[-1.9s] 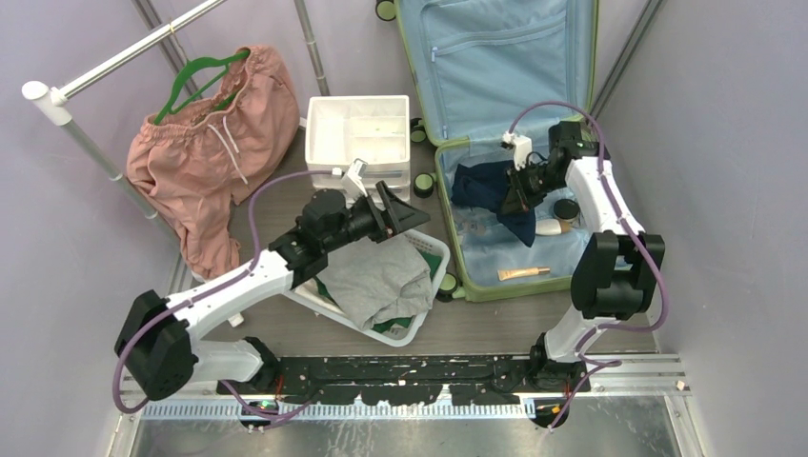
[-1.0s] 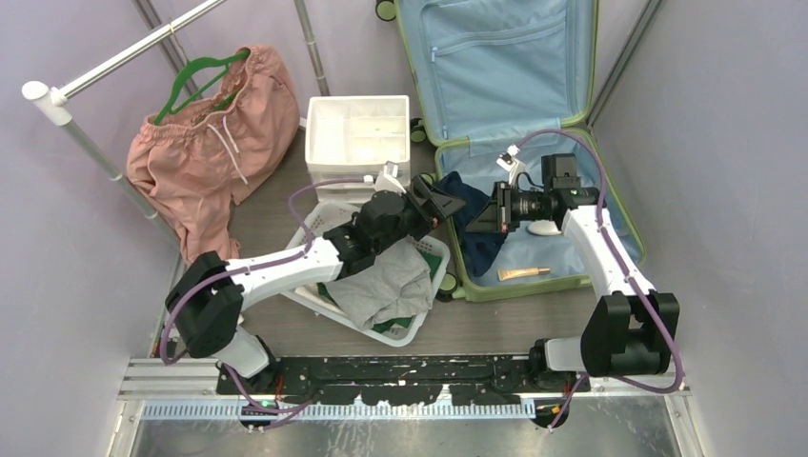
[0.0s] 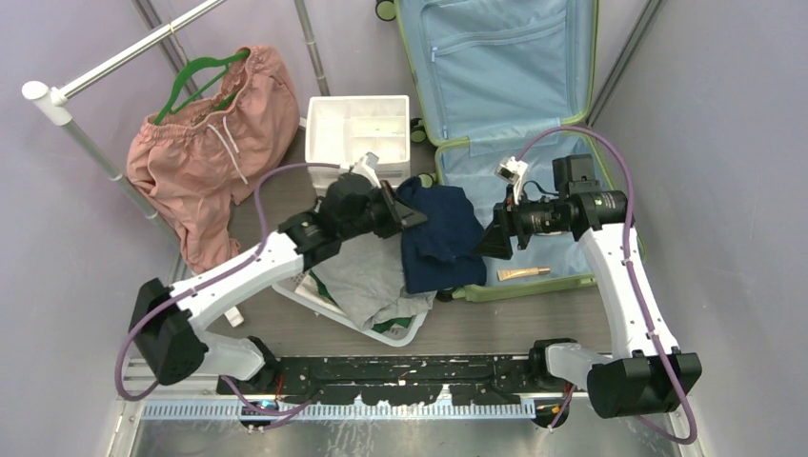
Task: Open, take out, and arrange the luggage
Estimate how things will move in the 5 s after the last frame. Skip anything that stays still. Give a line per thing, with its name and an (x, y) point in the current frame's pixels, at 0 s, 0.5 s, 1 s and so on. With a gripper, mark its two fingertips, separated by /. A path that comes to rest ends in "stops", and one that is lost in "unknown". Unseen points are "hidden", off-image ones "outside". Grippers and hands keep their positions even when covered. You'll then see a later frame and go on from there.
navy blue garment: (442, 236) (412, 255) (384, 269) (368, 265) stops
robot's left gripper: (422, 218)/(423, 217) (373, 248)/(375, 247) (348, 247)/(350, 247) (334, 233)/(336, 234) (313, 222)/(332, 230) (301, 184)/(337, 187) (356, 230)/(370, 227) (373, 248)/(388, 252) (366, 230)/(385, 240) (347, 219)/(375, 235) (349, 218)/(377, 234)
robot's right gripper: (472, 250)/(482, 234) (482, 248)/(495, 236) (484, 251)/(498, 239) (485, 251)/(500, 239) (487, 251)/(503, 239) (499, 249)/(516, 235) (527, 236)/(550, 224) (528, 240)/(551, 230) (528, 242)/(548, 228) (539, 237)/(557, 224) (552, 233)/(571, 228)

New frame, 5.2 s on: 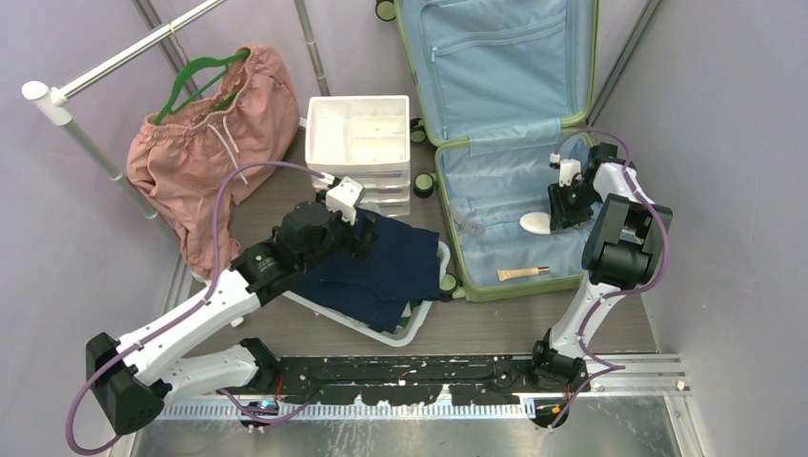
white bottle with tan cap: (539, 223) (533, 221) (527, 219) (526, 216) (524, 213) (509, 198) (494, 182) stops
robot's left gripper: (349, 218)/(377, 234) (351, 217)/(379, 231) (353, 217)/(381, 226) (359, 220)/(385, 227) (355, 220)/(380, 225) (354, 221)/(379, 226) (344, 226)/(370, 229) (296, 213)/(325, 217) (289, 228)/(311, 233) (303, 234)/(310, 235) (291, 255)/(297, 256)
robot's right gripper: (551, 228)/(562, 227) (537, 203)/(547, 203) (520, 224)/(543, 229) (514, 228)/(537, 227) (512, 218)/(535, 216) (501, 177)/(523, 177) (500, 169)/(528, 167) (485, 225)/(505, 213) (487, 237)/(507, 225) stops

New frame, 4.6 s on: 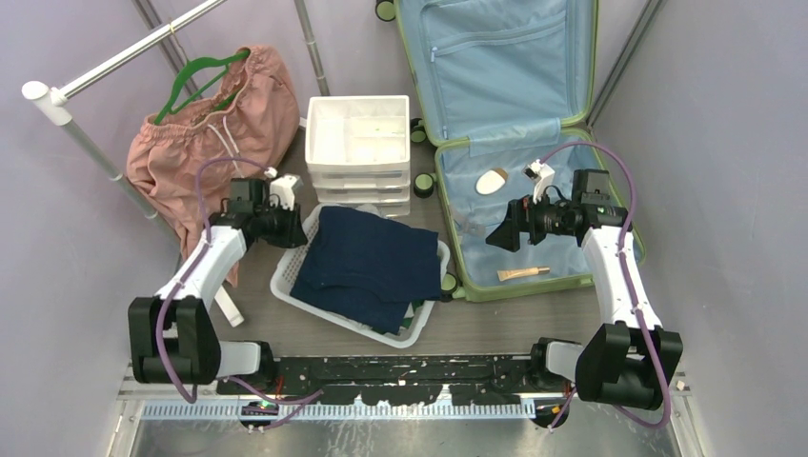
navy blue garment: (365, 268) (364, 276) (362, 285) (361, 292) stops
white laundry basket: (360, 276) (358, 284) (355, 292) (353, 298) stops
robot's left gripper: (301, 239)/(306, 240) (290, 256)/(296, 258) (284, 255)/(295, 256) (295, 230)/(306, 227) (364, 245)/(371, 245) (354, 260)/(366, 261) (300, 183)/(332, 183) (293, 162)/(313, 155) (302, 146)/(314, 141) (308, 140)/(312, 139) (294, 152)/(298, 150)

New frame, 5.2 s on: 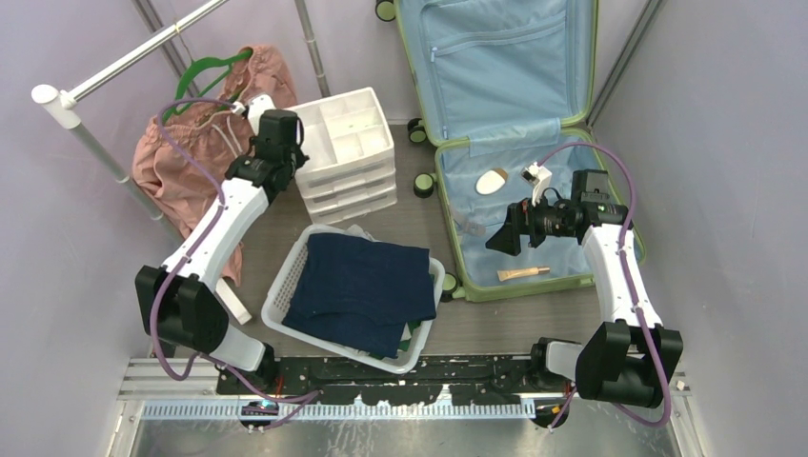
navy blue garment: (360, 292) (360, 292) (360, 292) (360, 292) (360, 293) (360, 299) (353, 303) (343, 305) stops
white laundry basket: (353, 298) (353, 298) (353, 298) (353, 298) (353, 298) (353, 299) (346, 302) (337, 306) stops
white drawer organizer: (341, 154) (330, 150) (321, 147) stops
robot's left gripper: (288, 155)/(292, 153) (277, 160)/(281, 158) (282, 162)/(300, 147) (286, 164)/(311, 155) (332, 209)/(347, 205) (388, 263)/(397, 266) (374, 281)/(380, 284) (354, 251)/(376, 257) (333, 255)/(342, 256) (318, 244)/(342, 247) (331, 227)/(361, 223)
robot's right gripper: (487, 243)/(507, 230) (487, 244)/(507, 230) (488, 247)/(508, 233) (497, 234)/(519, 217) (510, 228)/(536, 216) (513, 228)/(540, 219) (512, 231)/(539, 222) (509, 231)/(534, 222) (506, 233)/(530, 224) (509, 220)/(533, 208) (494, 189)/(525, 187)

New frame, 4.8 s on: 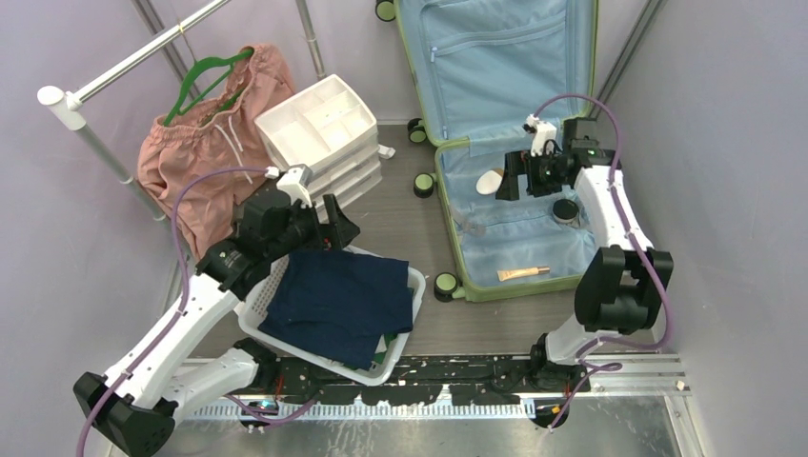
robot's left gripper: (327, 229)/(358, 227) (338, 219)/(366, 213) (351, 210)/(378, 202) (349, 201)/(377, 194) (335, 188)/(367, 196) (335, 200)/(365, 215) (340, 200)/(369, 215) (340, 189)/(370, 203) (346, 193)/(374, 201) (334, 192)/(362, 201) (335, 168)/(350, 177)
robot's right gripper: (497, 196)/(526, 191) (517, 183)/(553, 185) (561, 215)/(597, 209) (547, 211)/(578, 201) (529, 198)/(554, 188) (526, 216)/(550, 206) (505, 244)/(525, 228) (490, 206)/(517, 196) (527, 231)/(554, 221) (516, 226)/(541, 220) (506, 210)/(531, 207)

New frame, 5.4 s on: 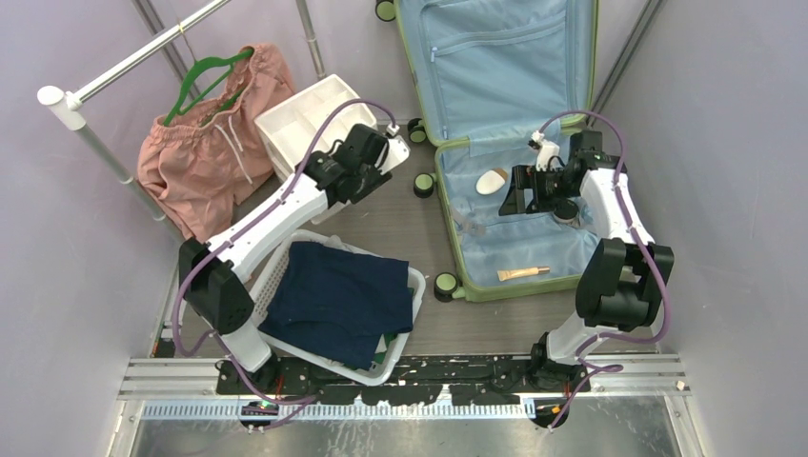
white drawer organizer: (321, 146) (321, 146) (321, 146) (327, 152) (334, 158) (336, 158) stops
robot's left gripper: (339, 165)/(354, 185) (322, 156)/(334, 171) (321, 160)/(327, 166) (331, 164)/(333, 165) (343, 152)/(345, 153) (351, 152)/(353, 153) (350, 147)/(352, 148) stops
robot's right gripper: (499, 213)/(524, 211) (487, 216)/(511, 212) (480, 215)/(503, 209) (457, 194)/(475, 184) (400, 152)/(415, 156) (378, 139)/(386, 154) (364, 137)/(370, 152) (360, 131)/(365, 146) (359, 131)/(362, 142) (363, 132)/(365, 140) (375, 135)/(377, 142)

